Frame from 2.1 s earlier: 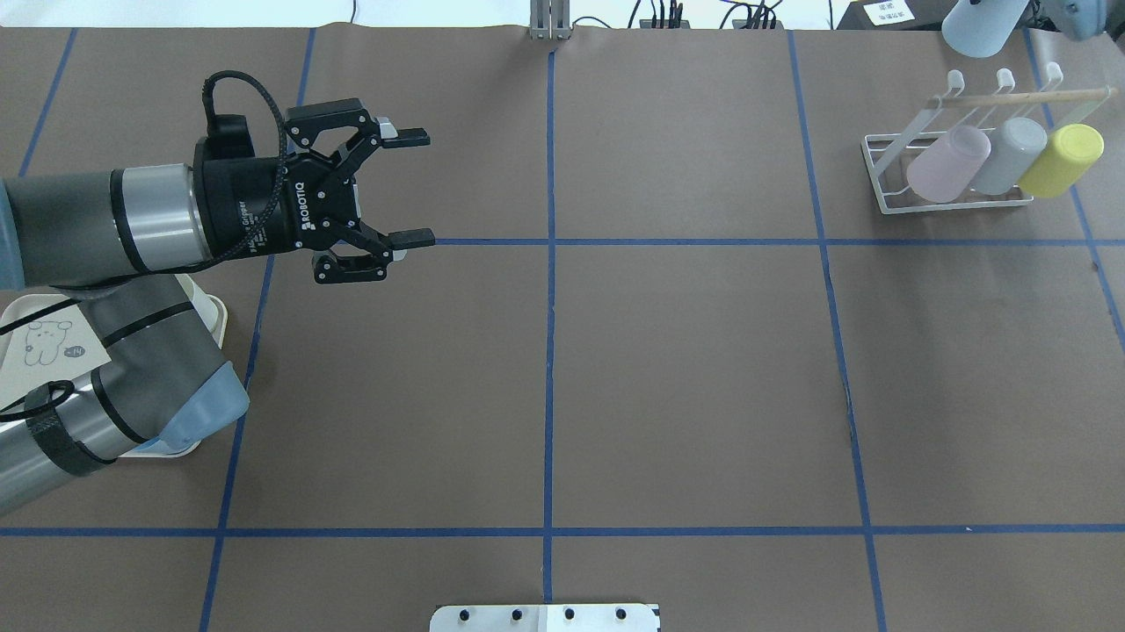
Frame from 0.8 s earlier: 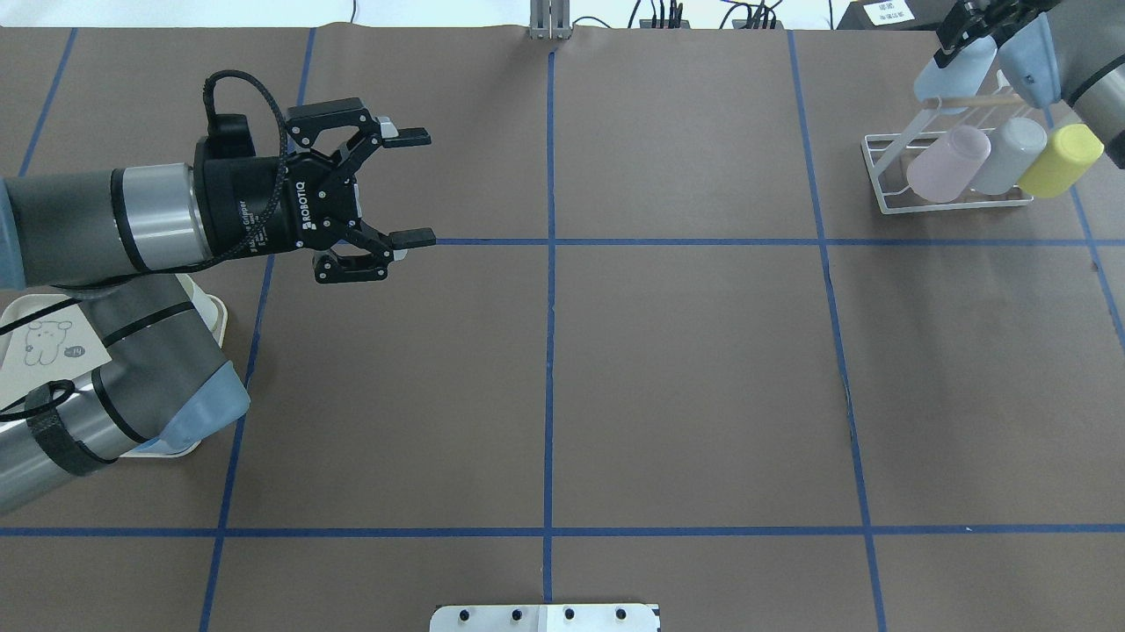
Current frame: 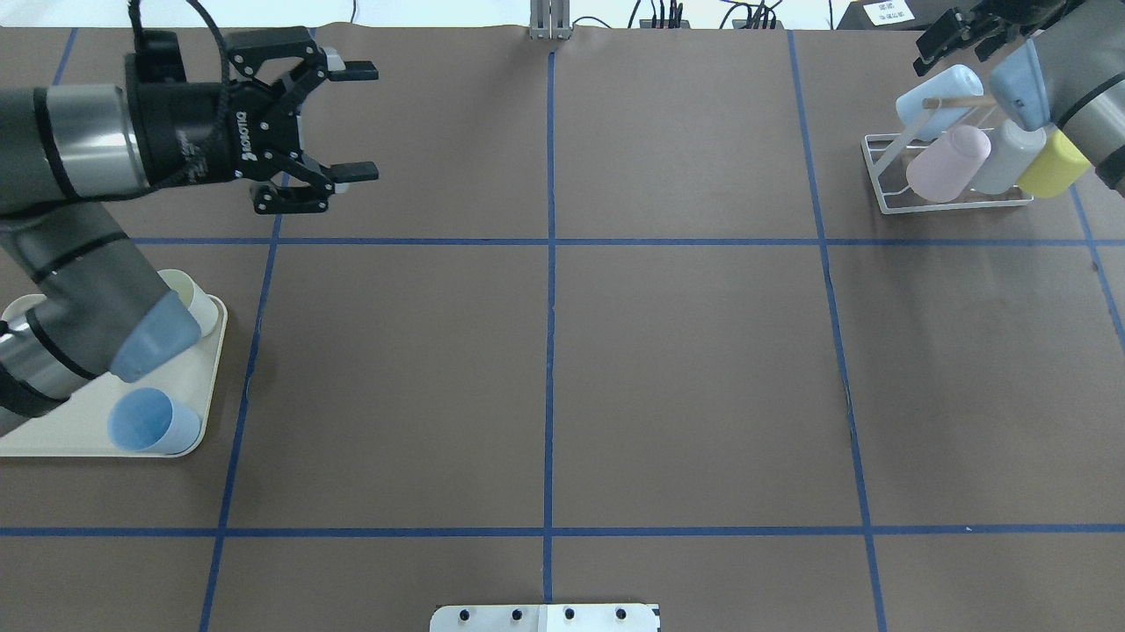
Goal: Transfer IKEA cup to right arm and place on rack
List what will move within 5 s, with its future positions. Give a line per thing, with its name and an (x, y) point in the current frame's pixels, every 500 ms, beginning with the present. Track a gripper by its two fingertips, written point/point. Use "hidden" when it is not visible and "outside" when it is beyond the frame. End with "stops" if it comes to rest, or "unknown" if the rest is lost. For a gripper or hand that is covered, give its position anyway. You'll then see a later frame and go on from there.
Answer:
light blue cup: (155, 421) (155, 421) (155, 421) (155, 421) (155, 421) (155, 421) (155, 421) (129, 388) (243, 278) (414, 210) (503, 143)
robot's left gripper: (376, 167)/(374, 76) (196, 158)/(212, 94) (110, 259)/(146, 227) (73, 374)/(122, 355) (87, 423)/(146, 407) (87, 428)/(149, 413) (117, 426)/(131, 422) (78, 396)/(80, 395) (199, 291)/(200, 290) (392, 227)/(393, 226) (468, 181)/(469, 178)
robot's right gripper: (919, 71)/(976, 57) (890, 39)/(951, 31) (846, 50)/(908, 50) (830, 75)/(892, 74) (829, 86)/(891, 85) (830, 89)/(892, 88) (830, 90)/(892, 89) (830, 89)/(892, 88) (822, 83)/(884, 84) (725, 62)/(783, 92) (673, 10)/(705, 83)

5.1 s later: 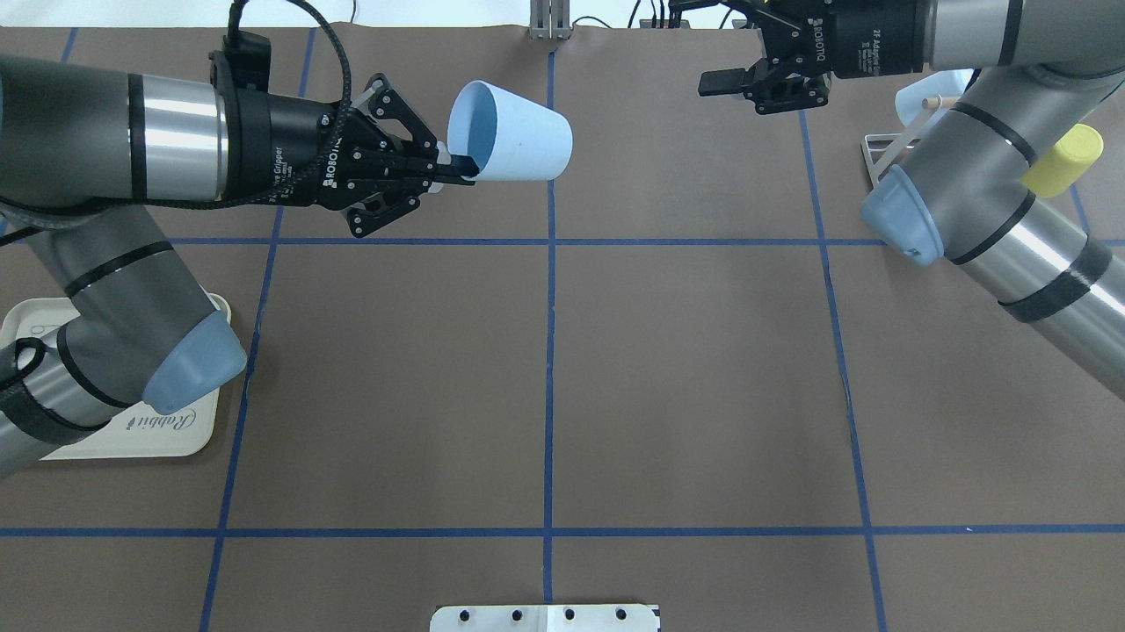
light blue cup: (510, 133) (514, 100) (499, 81) (508, 100) (513, 112) (520, 117) (523, 119) (552, 119) (591, 120) (735, 77) (919, 26)
robot's left gripper: (472, 174)/(472, 172) (484, 149)/(484, 146) (473, 140)/(472, 137) (485, 168)/(484, 164) (487, 171)/(486, 167) (492, 176)/(491, 173) (496, 178)/(494, 172) (479, 202)/(459, 122) (399, 200)/(364, 90) (390, 199)/(360, 100) (392, 206)/(366, 113)
robot's right gripper: (671, 6)/(699, 82) (640, 2)/(635, 96) (607, 25)/(596, 119) (576, 38)/(569, 131) (565, 55)/(559, 145) (560, 59)/(556, 142) (554, 65)/(552, 135) (557, 67)/(555, 131) (618, 77)/(618, 127) (747, 40)/(764, 75) outside/(951, 5)

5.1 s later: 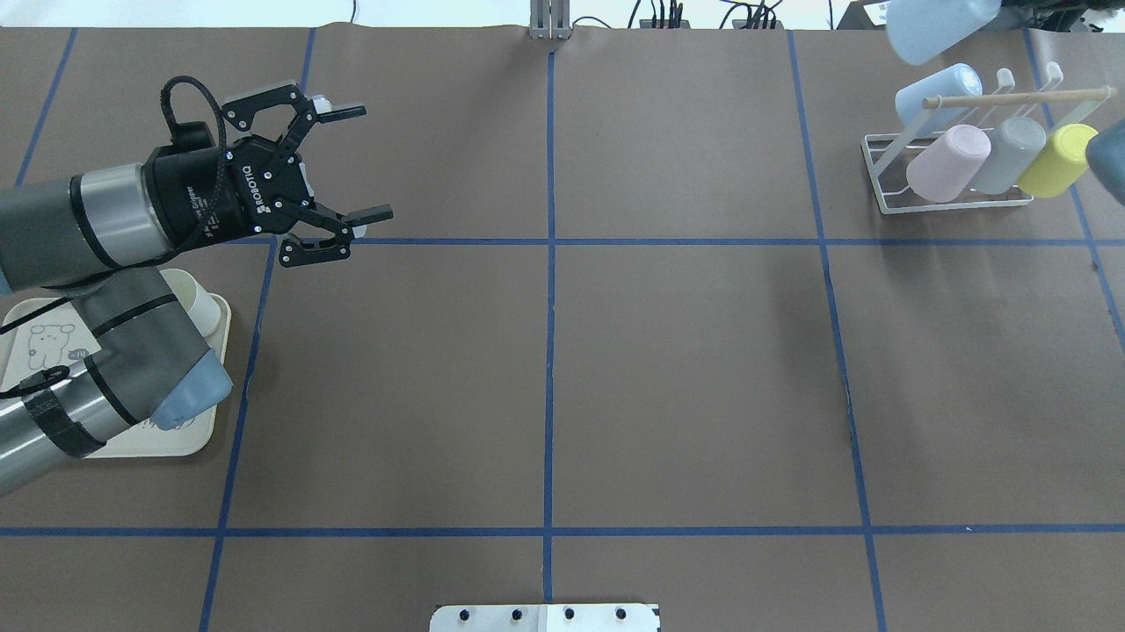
light blue cup: (942, 19) (1069, 30) (1077, 23) (1050, 34) (1036, 46) (1030, 52) (1024, 60) (1022, 63) (1018, 71) (1006, 77) (993, 85)
robot's left gripper: (391, 205)/(366, 113) (378, 216)/(374, 140) (351, 217)/(365, 154) stops
robot's right gripper: outside outside outside (1038, 3)/outside (1020, 27)/(1065, 23) (1014, 33)/(1059, 28) (1009, 40)/(1054, 36) (1005, 46)/(1049, 40) (999, 53)/(1044, 46) (982, 62)/(1026, 54) (967, 51)/(1030, 40)

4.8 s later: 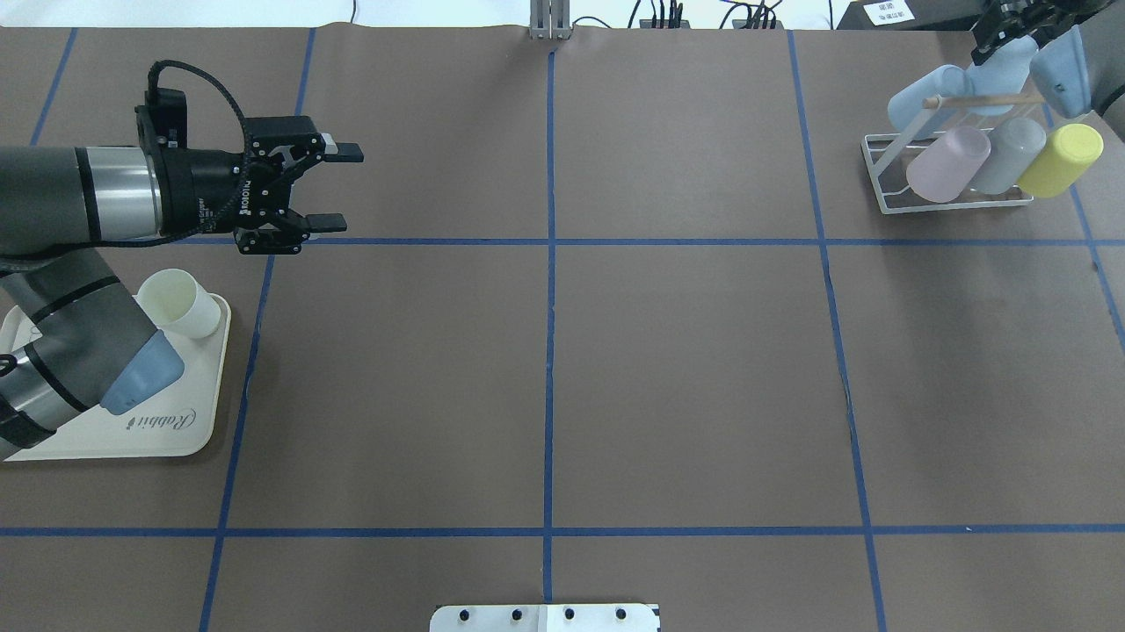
light blue cup: (1000, 77) (985, 94) (983, 97) (983, 97) (983, 97) (983, 97) (983, 97) (983, 97) hidden hidden (983, 97)
cream white cup: (179, 304) (179, 304) (179, 304) (179, 304) (179, 304) (179, 304) (181, 304) (178, 284) (232, 234) (351, 199) (469, 179)
robot's left gripper: (345, 219)/(360, 156) (317, 200)/(331, 137) (188, 167)/(216, 118) (123, 187)/(176, 161) (81, 245)/(146, 233) (97, 288)/(163, 279) (140, 311)/(176, 307) (147, 291)/(149, 290) (176, 246)/(178, 246) (358, 223)/(360, 222) (447, 215)/(448, 213)
robot's right gripper: (973, 56)/(1023, 47) (958, 36)/(1022, 26) outside (884, 9)/(949, 20) (873, 22)/(938, 32) (870, 26)/(934, 36) (870, 27)/(934, 36) (868, 24)/(932, 34) (841, 23)/(906, 37) (729, 48)/(794, 82) (654, 56)/(696, 122)

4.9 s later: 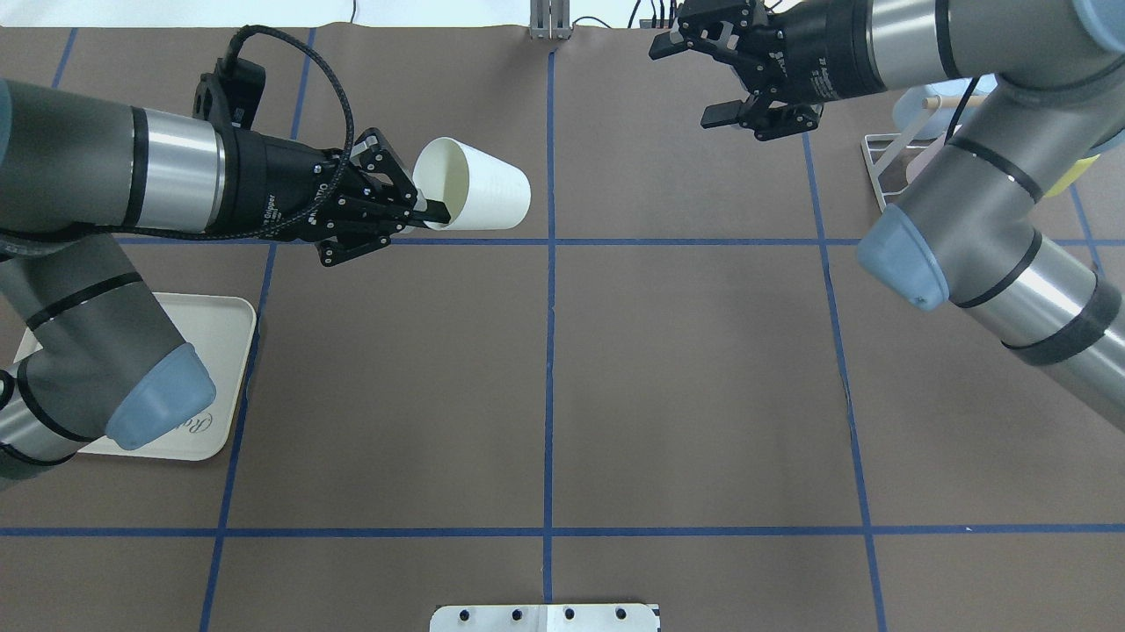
cream white cup: (471, 184) (460, 152) (449, 149) (451, 160) (456, 169) (469, 177) (482, 184) (492, 190) (492, 188) (503, 179) (655, 111)
robot's left gripper: (442, 217)/(443, 215) (441, 193)/(441, 190) (418, 185)/(417, 181) (415, 190)/(414, 186) (440, 234)/(439, 229) (462, 244)/(462, 240) (472, 246)/(471, 241) (472, 248)/(471, 243) (470, 248)/(469, 244) (459, 280)/(446, 193) (404, 257)/(383, 157)
robot's right gripper: (657, 53)/(705, 115) (648, 72)/(661, 153) (603, 140)/(602, 215) (568, 133)/(563, 216) (556, 138)/(550, 222) (528, 141)/(524, 228) (519, 146)/(514, 233) (521, 142)/(516, 227) (513, 152)/(510, 217) (528, 140)/(523, 203) (659, 72)/(661, 123)

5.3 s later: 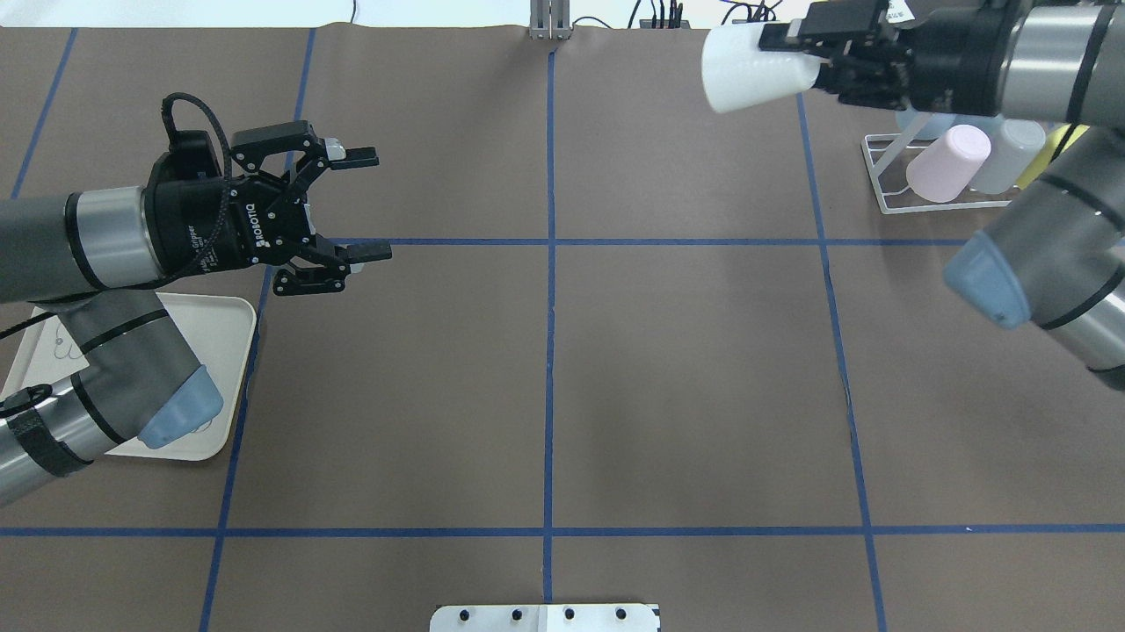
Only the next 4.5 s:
cream white cup: (759, 65) (888, 16) hidden hidden (1080, 15) (1074, 44) (1069, 61) (1055, 88) (1044, 94) (1044, 95)
robot's left gripper: (392, 243)/(380, 160) (389, 232)/(388, 158) (386, 234)/(387, 162) (386, 237)/(387, 166) (385, 238)/(387, 167) (386, 238)/(387, 167) (386, 238)/(387, 168) (387, 238)/(388, 168) (385, 232)/(386, 161) (327, 196)/(351, 146)
robot's right gripper: (767, 37)/(789, 69) outside outside outside outside (1063, 31)/(1106, 30) (1048, 59)/(1090, 57) (1044, 75)/(1088, 70) (1032, 61)/(1094, 52) (1023, 33)/(1085, 28)

